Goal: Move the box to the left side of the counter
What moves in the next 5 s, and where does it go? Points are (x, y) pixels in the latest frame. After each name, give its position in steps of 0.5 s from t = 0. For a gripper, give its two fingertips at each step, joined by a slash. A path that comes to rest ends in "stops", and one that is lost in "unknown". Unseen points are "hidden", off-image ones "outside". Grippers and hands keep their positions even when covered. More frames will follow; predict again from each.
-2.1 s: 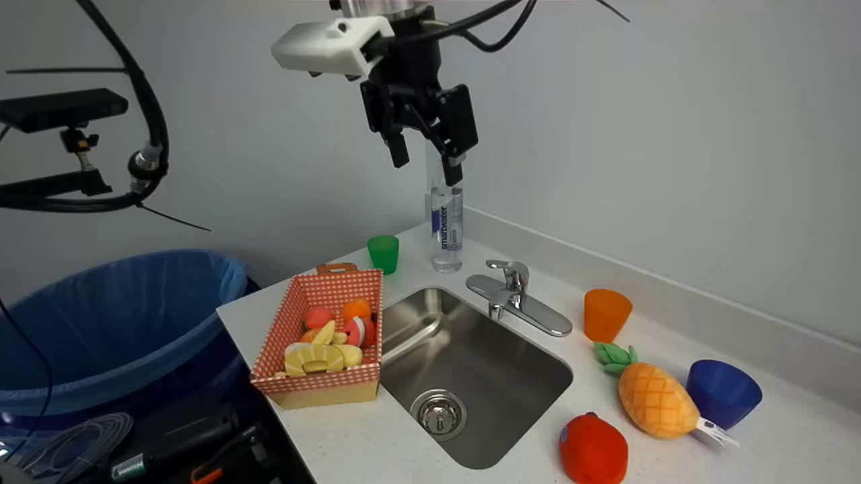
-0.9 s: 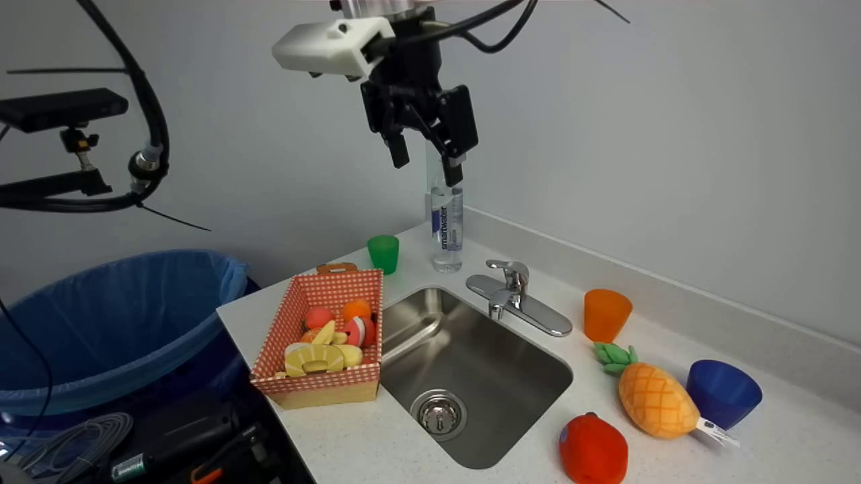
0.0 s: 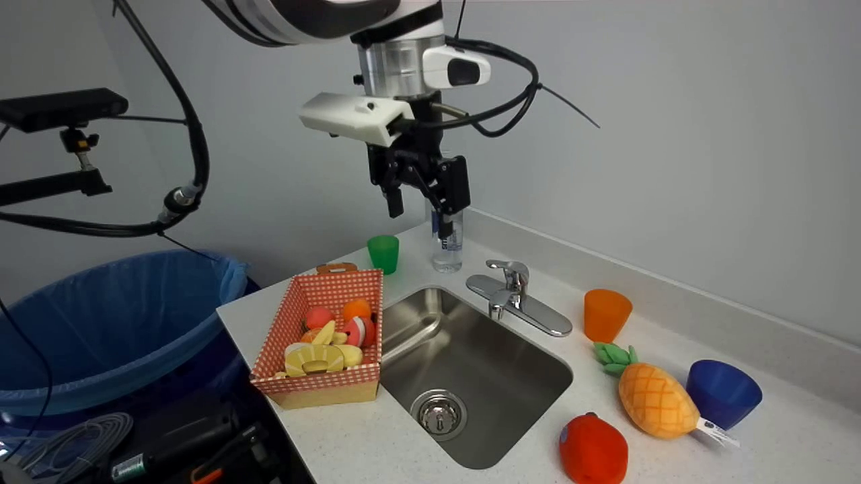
red checkered box of toy food: (323, 339) (323, 339) (323, 339) (323, 339) (323, 339) (323, 339) (323, 339) (323, 339) (326, 333) (333, 320) (342, 308)
gripper: (445, 236)/(400, 218) (427, 259)/(375, 246) (398, 282)/(346, 272) (402, 284)/(352, 278) (408, 283)/(359, 278) (408, 283)/(359, 278) (410, 297)/(362, 295) (412, 296)/(369, 298) (394, 290)/(378, 291) (390, 279)/(384, 279) (395, 270)/(390, 271)

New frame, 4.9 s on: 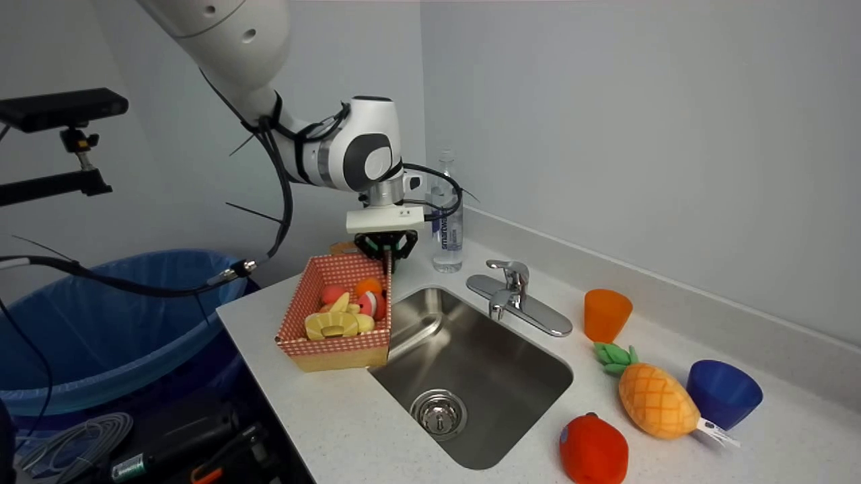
red checkered box of toy food: (339, 311) (350, 300) (342, 296) (329, 287) (320, 279) stops
gripper: (393, 272)/(387, 272) (403, 265)/(397, 266) (405, 269)/(400, 268) (396, 266)/(392, 265) (391, 266)/(386, 264) (389, 266)/(385, 264) (384, 278)/(374, 274) (389, 278)/(360, 270) (390, 275)/(358, 268) (391, 274)/(359, 267) (394, 263)/(362, 256)

